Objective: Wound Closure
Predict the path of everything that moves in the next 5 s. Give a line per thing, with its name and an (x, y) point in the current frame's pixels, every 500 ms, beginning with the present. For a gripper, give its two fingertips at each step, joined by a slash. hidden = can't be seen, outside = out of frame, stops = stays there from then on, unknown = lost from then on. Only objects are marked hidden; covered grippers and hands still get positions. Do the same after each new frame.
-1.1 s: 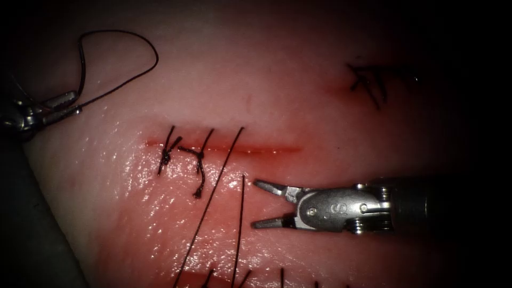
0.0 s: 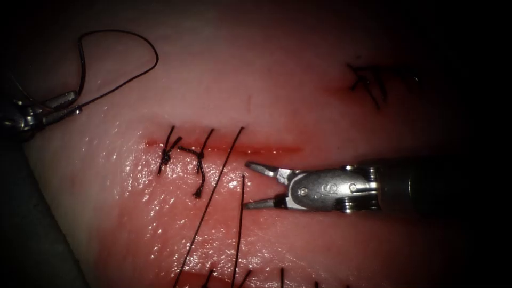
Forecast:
right gripper: (246, 164)/(245, 206) (237, 168)/(235, 195) (233, 181)/(232, 189) (230, 210)/(230, 216) (220, 272)/(220, 276) outside outside outside (249, 237)/(251, 280) (244, 200)/(245, 241) (238, 172)/(238, 207)

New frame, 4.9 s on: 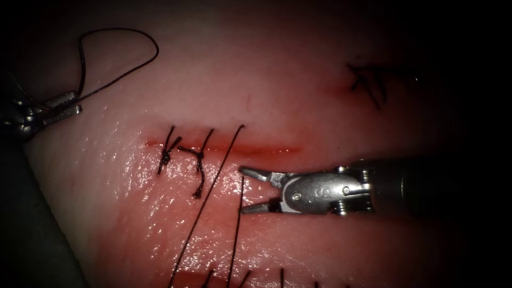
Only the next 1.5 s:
right gripper: (240, 170)/(240, 210) (229, 183)/(228, 191) (230, 201)/(230, 209) (215, 259)/(215, 265)

